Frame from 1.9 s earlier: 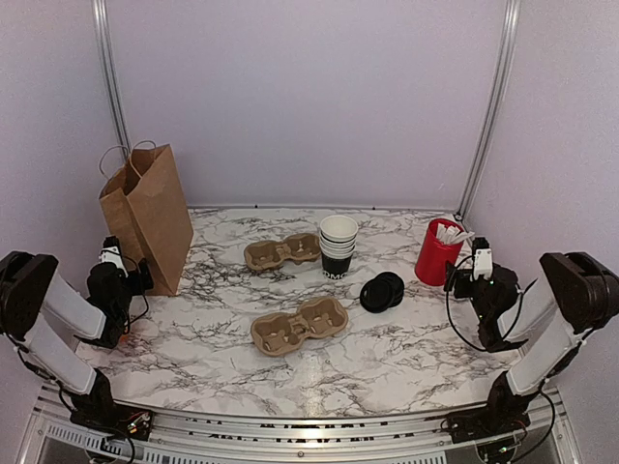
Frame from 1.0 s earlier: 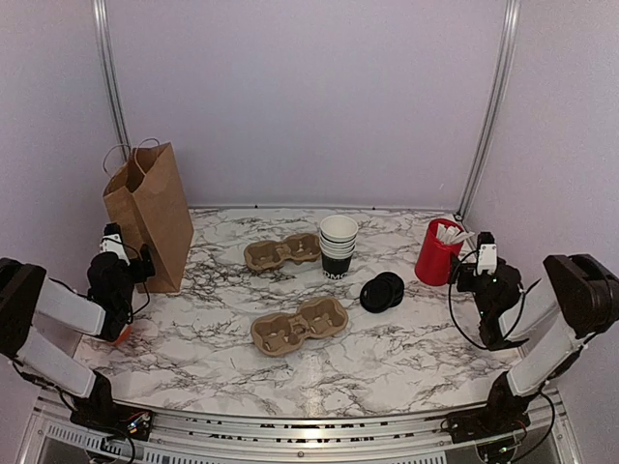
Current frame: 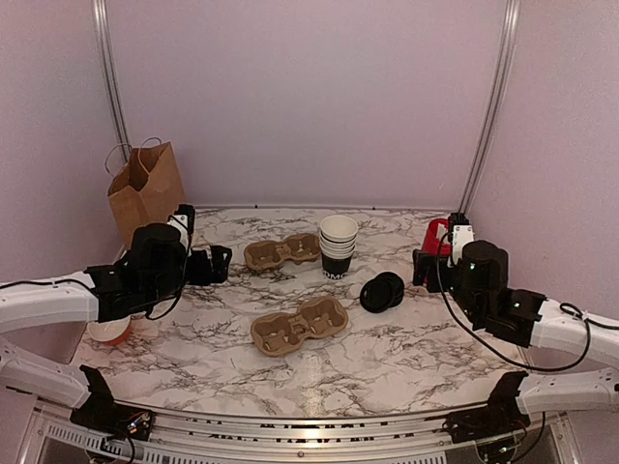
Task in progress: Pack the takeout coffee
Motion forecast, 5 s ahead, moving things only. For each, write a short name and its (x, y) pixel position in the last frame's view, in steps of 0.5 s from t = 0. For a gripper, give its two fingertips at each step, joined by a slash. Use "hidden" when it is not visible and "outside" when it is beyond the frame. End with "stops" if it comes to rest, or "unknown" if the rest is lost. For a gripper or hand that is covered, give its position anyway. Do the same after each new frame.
robot's left gripper: (192, 253)/(229, 252) (189, 249)/(228, 246) (213, 292)/(252, 293) (199, 297)/(237, 293) (183, 264)/(221, 256) (179, 244)/(217, 236) (151, 183)/(191, 166) (67, 142)/(107, 116) (73, 179)/(104, 162) (96, 188)/(118, 177) (116, 192)/(119, 191)
robot's right gripper: (416, 252)/(455, 252) (396, 265)/(435, 262) (357, 313)/(394, 300) (288, 323)/(323, 304) (282, 343)/(314, 327) (281, 341)/(307, 324) (287, 340)/(305, 326) (279, 315)/(297, 301) (279, 316)/(298, 301) (280, 316)/(299, 301) (282, 314)/(302, 297)

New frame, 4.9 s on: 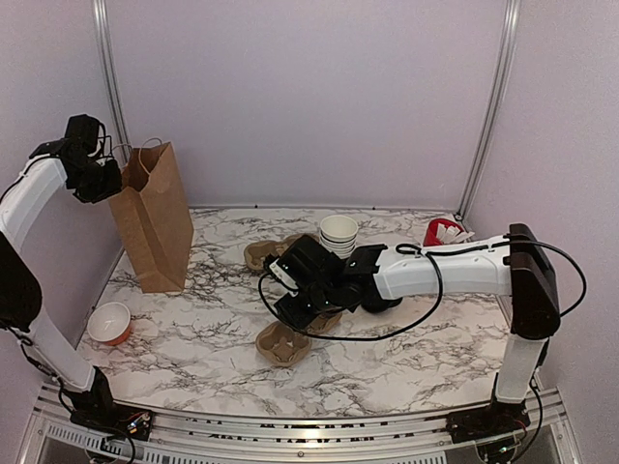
brown paper bag: (153, 218) (155, 218) (167, 233) (177, 258) (180, 271) (179, 269) (174, 260) (176, 252) (191, 251) (205, 251) (219, 251)
cardboard cup carrier: (299, 334) (299, 334) (299, 334) (298, 335) (296, 336) (295, 336) (294, 336) (291, 328) (289, 303) (285, 252) (281, 201)
robot's left gripper: (110, 194)/(119, 190) (123, 187)/(123, 187) (126, 197)/(126, 197) (126, 227)/(129, 225) (123, 223)/(139, 216) (139, 220)/(154, 217) (144, 210)/(145, 210) (150, 193)/(150, 193) (174, 198)/(174, 199) (190, 191)/(190, 191) (214, 210)/(214, 210)
robot's right gripper: (281, 314)/(301, 298) (283, 315)/(304, 295) (285, 337)/(305, 314) (286, 344)/(303, 322) (285, 340)/(298, 323) (284, 341)/(298, 323) (286, 339)/(296, 324) (281, 326)/(290, 314) (283, 298)/(293, 286) (284, 219)/(298, 208) (268, 165)/(283, 156)

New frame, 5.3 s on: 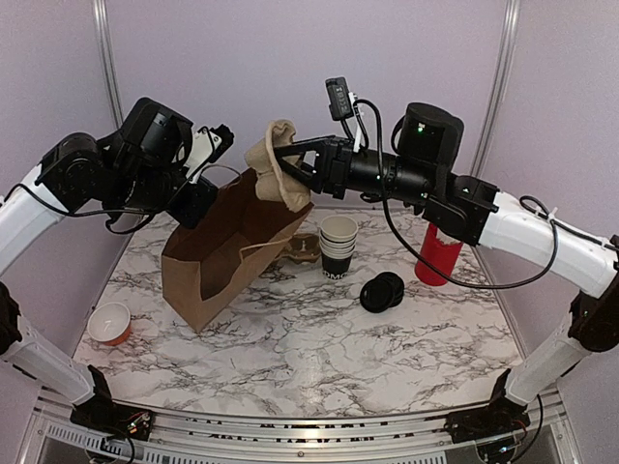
brown paper bag: (229, 250) (227, 237) (230, 245) (238, 257) (244, 265) (242, 264) (241, 265) (242, 262) (240, 252) (219, 224) (186, 200)
cardboard cup carrier: (279, 166) (267, 210) (269, 234) (259, 255) (250, 273) (255, 275) (257, 280) (252, 288) (249, 281) (249, 271) hidden
robot's left gripper: (213, 198)/(213, 198) (211, 188)/(211, 188) (216, 194)/(216, 194) (231, 217)/(231, 217) (235, 217)/(235, 218) (233, 215)/(233, 216) (235, 216)/(235, 216) (234, 212)/(234, 213) (224, 197)/(224, 197) (190, 174)/(191, 174) (144, 152)/(144, 152)
robot's right gripper: (272, 155)/(278, 152) (256, 203)/(255, 201) (262, 234)/(267, 234) (244, 260)/(254, 252) (243, 260)/(258, 246) (244, 264)/(264, 245) (248, 268)/(271, 246) (244, 266)/(270, 242) (239, 198)/(276, 169) (288, 163)/(331, 148) (298, 193)/(338, 179)

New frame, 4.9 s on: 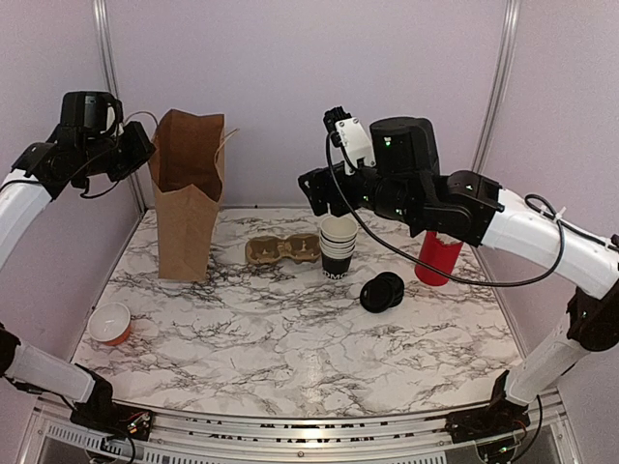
brown paper bag: (187, 193) (185, 218) stops
black paper cup: (339, 237) (339, 237) (339, 237) (339, 237) (339, 237) (339, 237) (339, 237) (336, 239) (336, 231) (335, 216) (340, 226)
robot's left gripper: (152, 149)/(152, 149) (143, 186)/(153, 172) (117, 177)/(141, 148) (135, 212)/(166, 196) (211, 249)/(247, 247) (224, 249)/(260, 247) (225, 250)/(262, 248) (227, 249)/(263, 247) (229, 252)/(265, 251) (230, 252)/(266, 250) (227, 246)/(263, 243)
robot's right gripper: (301, 180)/(343, 167) (292, 227)/(328, 208) (308, 220)/(343, 204) (328, 218)/(350, 209) (322, 222)/(336, 214) (318, 234)/(329, 228) (323, 233)/(328, 230) (324, 229)/(324, 228) (320, 220)/(320, 220) (324, 199)/(325, 199) (328, 182)/(330, 181)

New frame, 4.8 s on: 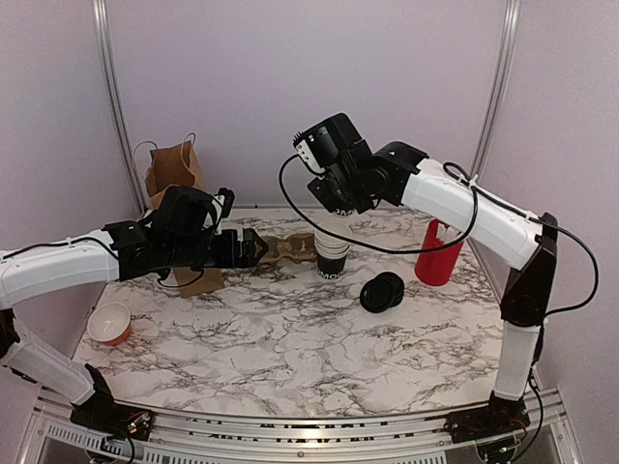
black paper cup: (341, 195) (339, 263) (338, 292) (339, 295) (346, 301) (354, 301) (320, 294) (303, 307) (299, 320) stops
robot's left gripper: (231, 250)/(267, 248) (215, 239)/(251, 231) (220, 244)/(255, 236) (221, 249)/(256, 242) (220, 252)/(255, 245) (219, 251)/(254, 245) (218, 253)/(253, 246) (215, 254)/(250, 247) (215, 254)/(250, 247) (215, 253)/(249, 246) (211, 248)/(246, 240)
robot's right gripper: (332, 181)/(332, 180) (313, 220)/(314, 218) (326, 262)/(337, 251) (315, 291)/(345, 270) (323, 296)/(349, 279) (340, 291)/(344, 288) (323, 273)/(324, 273) (312, 286)/(313, 286) (309, 301)/(313, 299) (310, 291)/(323, 287) (331, 271)/(364, 261)

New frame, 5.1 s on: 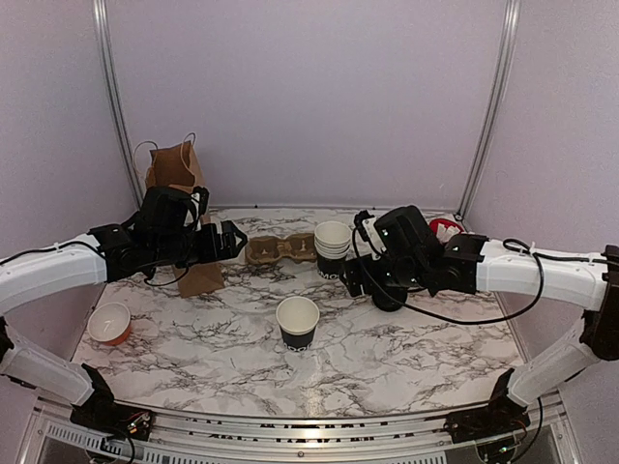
black plastic lid: (389, 294) (389, 294) (389, 294) (389, 294) (389, 294) (389, 294) (389, 295) (383, 290) (369, 277) (340, 275) (300, 297)
robot's left gripper: (210, 247)/(245, 239) (210, 248)/(245, 240) (208, 250)/(243, 242) (208, 250)/(243, 242) (208, 250)/(243, 242) (208, 250)/(243, 242) (208, 250)/(243, 242) (208, 250)/(243, 242) (208, 250)/(243, 242) (210, 252)/(245, 244) (221, 258)/(254, 252)
robot's right gripper: (341, 274)/(375, 263) (364, 277)/(396, 268) (364, 292)/(395, 280) (373, 296)/(399, 284) (371, 301)/(399, 285) (373, 303)/(401, 285) (375, 305)/(402, 287) (377, 302)/(399, 287) (370, 284)/(393, 271) (335, 282)/(357, 267) (292, 307)/(311, 286)

